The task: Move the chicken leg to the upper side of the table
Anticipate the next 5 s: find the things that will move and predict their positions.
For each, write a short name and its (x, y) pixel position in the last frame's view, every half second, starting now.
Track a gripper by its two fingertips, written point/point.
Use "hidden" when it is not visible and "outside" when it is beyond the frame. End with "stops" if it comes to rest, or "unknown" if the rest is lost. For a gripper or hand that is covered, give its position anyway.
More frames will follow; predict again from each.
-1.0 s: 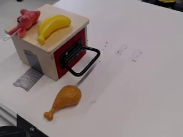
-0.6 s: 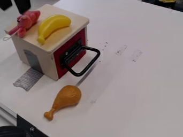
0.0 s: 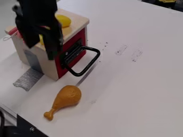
toy chicken leg: (65, 100) (65, 100) (65, 100) (63, 102) (59, 104) (74, 67) (104, 20) (116, 20) (119, 30) (120, 34) (120, 35)
black robot gripper: (30, 48)/(51, 59) (36, 82)/(56, 95) (33, 105)/(53, 118) (32, 113)/(48, 125) (32, 117)/(41, 125) (46, 84)/(55, 90) (80, 38)/(89, 42) (96, 34)/(104, 37) (102, 41)/(110, 44) (98, 26)/(114, 31) (97, 1)/(115, 6)

